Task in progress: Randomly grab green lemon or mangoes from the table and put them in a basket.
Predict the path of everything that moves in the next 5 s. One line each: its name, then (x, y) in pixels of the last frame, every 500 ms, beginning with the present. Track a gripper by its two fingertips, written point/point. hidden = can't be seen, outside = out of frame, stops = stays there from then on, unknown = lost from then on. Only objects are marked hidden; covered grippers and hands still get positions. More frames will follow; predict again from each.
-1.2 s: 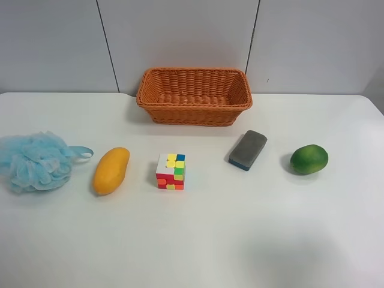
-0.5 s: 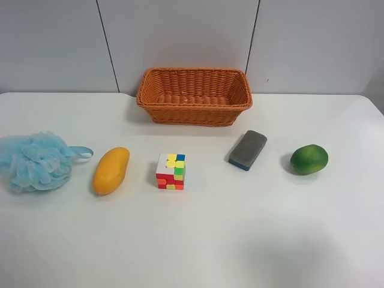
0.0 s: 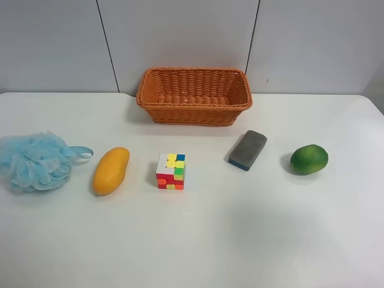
green lemon: (309, 160) (309, 160) (309, 160) (310, 160) (312, 160) (312, 160) (315, 128) (283, 98) (240, 73) (230, 85) (221, 98)
black robot gripper: outside (351, 128)/(383, 115) (326, 141)/(371, 129) (306, 156)/(353, 142) (290, 169)/(334, 154) (290, 170)/(330, 156) (291, 137)/(332, 125) (260, 107)/(300, 95) (221, 81)/(256, 70) (212, 88)/(247, 78) (203, 96)/(238, 86)

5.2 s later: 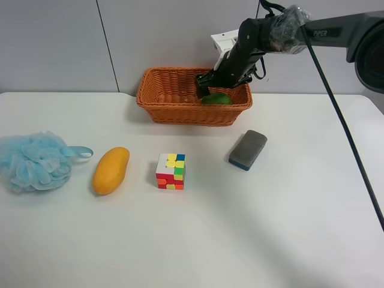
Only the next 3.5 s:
black robot gripper: (200, 99)/(235, 89) (222, 73)/(262, 62) (244, 47)/(290, 35) (305, 93)/(361, 76) outside outside outside outside

